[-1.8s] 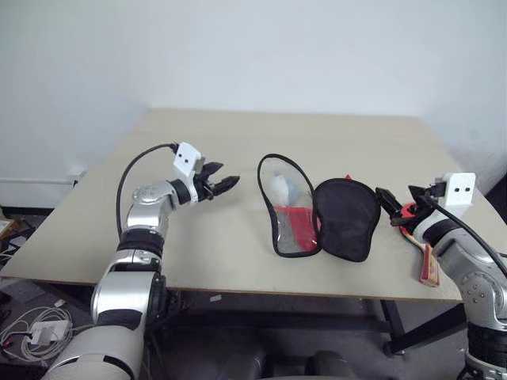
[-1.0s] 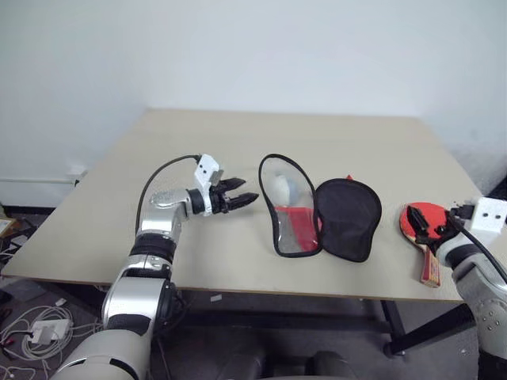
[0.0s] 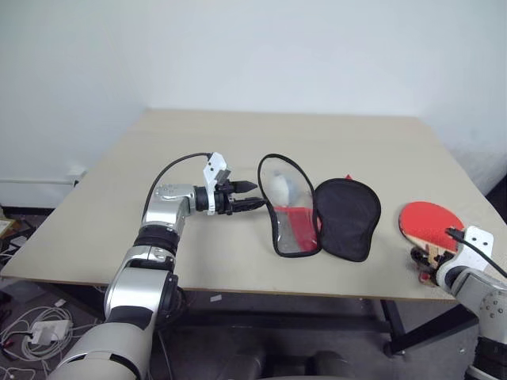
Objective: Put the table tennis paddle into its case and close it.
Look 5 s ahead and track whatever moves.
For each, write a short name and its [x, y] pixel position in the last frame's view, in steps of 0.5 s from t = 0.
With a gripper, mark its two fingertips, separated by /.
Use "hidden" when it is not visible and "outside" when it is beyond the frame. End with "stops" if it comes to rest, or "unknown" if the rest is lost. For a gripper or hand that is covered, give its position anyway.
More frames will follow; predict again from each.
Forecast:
red table tennis paddle: [429, 234] [426, 233] [459, 174] [370, 184] [349, 197] [344, 199] [344, 203] [341, 203] [335, 206] [336, 207] [339, 208]
left gripper: [258, 186]/[267, 202] [262, 188]/[272, 203] [264, 188]/[274, 205] [268, 188]/[278, 204] [271, 189]/[280, 205] [270, 191]/[280, 207] [272, 191]/[281, 207] [273, 190]/[281, 206] [274, 189]/[284, 205] [277, 190]/[286, 205] [279, 191]/[288, 207]
right gripper: [413, 250]/[444, 253] [420, 253]/[433, 253] [440, 199]/[453, 199] [361, 204]/[373, 204] [340, 215]/[352, 215] [336, 219]/[348, 219] [336, 222]/[348, 222] [333, 223]/[345, 223] [328, 225]/[341, 225] [335, 208]/[355, 212] [345, 187]/[373, 195]

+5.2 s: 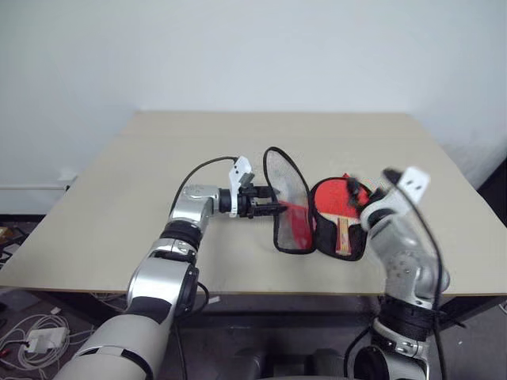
red table tennis paddle: [341, 208] [341, 208] [342, 208] [342, 208] [343, 209] [343, 209] [349, 210] [353, 211] [346, 215] [354, 240] [355, 250]
red and black paddle case: [318, 209] [341, 211] [342, 216] [342, 216] [343, 216] [343, 216] [349, 217] [351, 218] [345, 224] [354, 250] [355, 262]
white and blue plush zipper charm: [279, 189] [279, 190] [280, 192] [281, 190] [281, 190] [281, 190] [287, 189] [287, 189] [286, 189] [297, 202] [298, 207]
left gripper: [280, 192]/[288, 207] [345, 194]/[352, 213] [309, 183]/[312, 186] [305, 224]/[307, 226] [334, 224]/[337, 228] [325, 221]/[328, 224] [343, 227]/[346, 231] [333, 230]/[336, 233] [324, 234]/[326, 237] [337, 267]/[339, 272] [331, 268]/[333, 273]
right gripper: [349, 178]/[380, 188] [436, 149]/[463, 173] [368, 200]/[394, 204] [375, 203]/[400, 209] [375, 204]/[399, 210] [379, 210]/[402, 216] [381, 209]/[402, 216] stops

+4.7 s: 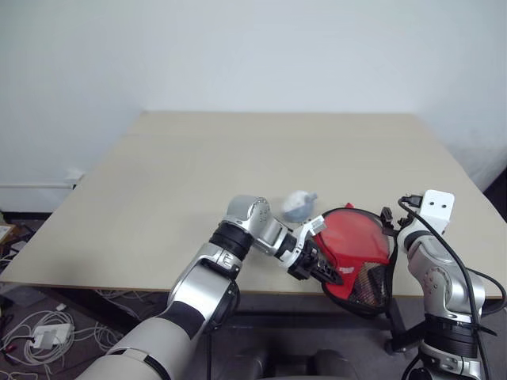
white and blue plush zipper charm: [299, 207] [298, 207] [298, 206] [298, 205] [299, 205] [301, 206] [303, 209] [306, 204] [319, 190] [331, 177] [341, 191]
left gripper: [340, 278]/[342, 283] [325, 262]/[327, 267] [312, 233]/[314, 237] [307, 202]/[309, 205] [306, 197]/[308, 200] [302, 195]/[303, 198] [302, 203]/[303, 206] [304, 199]/[305, 203] [317, 185]/[317, 190] [330, 171]/[330, 177] [340, 188]/[340, 193]
right gripper: [385, 208]/[406, 216] [385, 207]/[406, 215] [361, 215]/[385, 215] [328, 231]/[357, 220] [329, 235]/[359, 228] [328, 235]/[358, 228] [331, 235]/[358, 227] [332, 235]/[358, 227] [331, 237]/[357, 229] stops

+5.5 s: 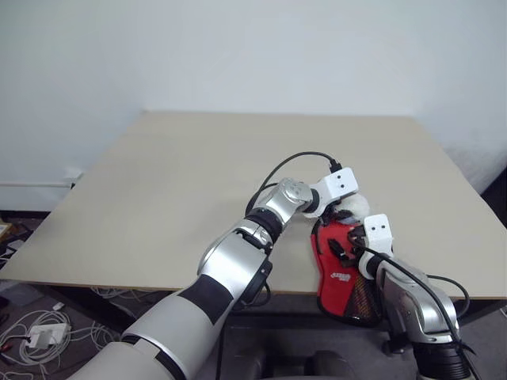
red table tennis paddle: [353, 253] [351, 253] [351, 253] [354, 253] [354, 253] [354, 253] [355, 254] [359, 255] [363, 259] [366, 261] [366, 262]
red and black paddle case: [352, 266] [350, 266] [350, 266] [354, 266] [354, 266] [354, 266] [355, 266] [359, 267] [362, 270] stops
white and blue plush zipper charm: [351, 209] [348, 211] [348, 212] [350, 212] [352, 210] [353, 199] [376, 191] [414, 212] [418, 255] [416, 305] [396, 349]
left gripper: [352, 208]/[352, 215] [349, 191]/[351, 206] [341, 197]/[342, 219] [334, 235]/[334, 256] [334, 246]/[336, 266] [333, 246]/[335, 267] [333, 245]/[335, 265] [334, 245]/[337, 265] [337, 247]/[341, 267] stops
right gripper: [329, 239]/[353, 230] [337, 233]/[364, 224] [349, 222]/[378, 214] [351, 212]/[380, 206] [346, 211]/[370, 206] [350, 203]/[365, 198] [370, 197]/[381, 192] [409, 217]/[419, 212] [418, 261]/[430, 255] [421, 311]/[433, 303] [407, 359]/[418, 345]

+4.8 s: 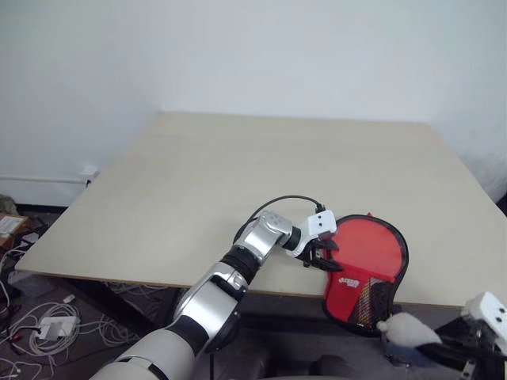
red table tennis paddle: [366, 261] [365, 262] [365, 262] [366, 263] [366, 263] [366, 264] [364, 262] [357, 260] [349, 205] [375, 168] [353, 197]
red and black paddle case: [365, 272] [364, 273] [364, 273] [364, 274] [364, 275] [364, 276] [362, 275] [356, 272] [348, 215] [372, 177] [349, 201]
white and blue plush zipper charm: [410, 339] [375, 363] [367, 333] [361, 347] [358, 358] [331, 336] [385, 367] [387, 366] [346, 310] [320, 223] [312, 240]
left gripper: [339, 249]/[343, 269] [338, 249]/[342, 270] [338, 250]/[342, 271] [327, 245]/[332, 264] [314, 238]/[319, 255] [304, 230]/[309, 246] [303, 237]/[306, 254] [303, 236]/[307, 253] [303, 237]/[307, 253] [303, 241]/[310, 256] [298, 234]/[303, 251]
right gripper: [417, 348]/[429, 334] [391, 375]/[403, 362] [368, 344]/[385, 321] [370, 309]/[381, 289] [376, 271]/[383, 260] [388, 237]/[392, 233] [391, 247]/[394, 243] [390, 250]/[394, 246] [378, 186]/[382, 182] [384, 144]/[390, 142] [362, 215]/[369, 211]

